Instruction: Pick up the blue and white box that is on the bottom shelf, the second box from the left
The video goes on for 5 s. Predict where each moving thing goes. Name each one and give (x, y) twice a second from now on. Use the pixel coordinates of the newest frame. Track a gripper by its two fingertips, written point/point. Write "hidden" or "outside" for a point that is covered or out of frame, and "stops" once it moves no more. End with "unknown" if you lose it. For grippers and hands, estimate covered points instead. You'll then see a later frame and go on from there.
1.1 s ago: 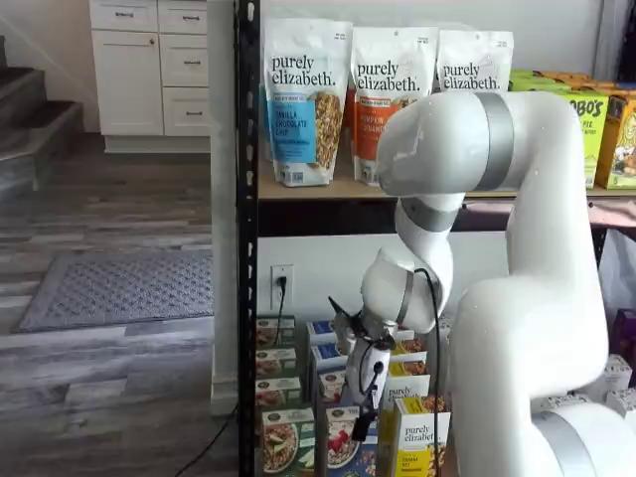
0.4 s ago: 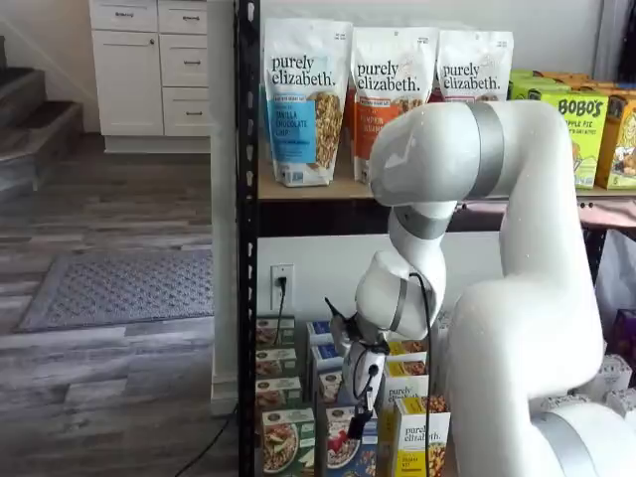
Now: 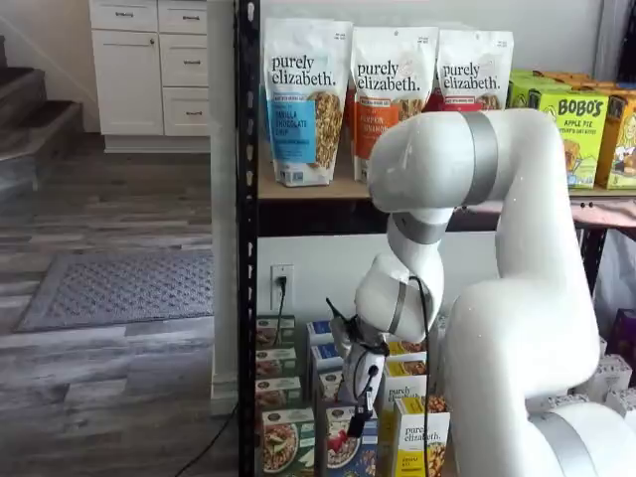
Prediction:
robot gripper: (354, 437)/(360, 424) (352, 434)/(358, 422) (353, 435)/(359, 423) (354, 439)/(360, 426) (355, 443)/(361, 429) (356, 447)/(362, 432) (357, 447)/(363, 433) (357, 446)/(362, 434) stops

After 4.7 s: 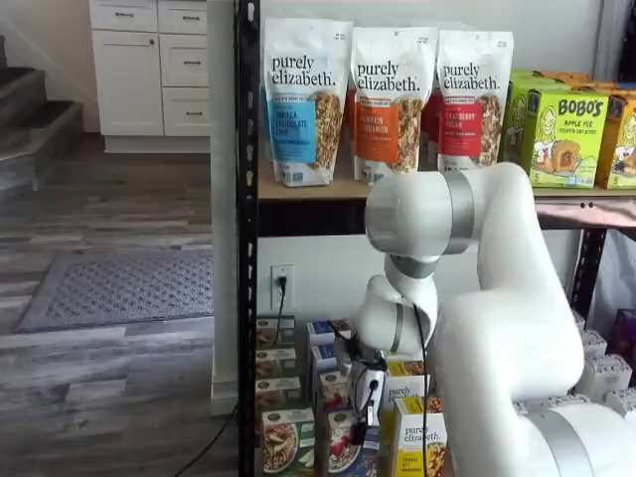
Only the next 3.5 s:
blue and white oatmeal box: (353, 448) (352, 450) (350, 455) (350, 461) (350, 464) (354, 461) (360, 454) (371, 444)
robot gripper: (357, 444)/(361, 436) (356, 446)/(360, 438) (354, 452)/(359, 443) (354, 459)/(359, 449) (354, 463)/(359, 453) (358, 459)/(363, 449) (365, 448)/(369, 439) (375, 435)/(378, 426)

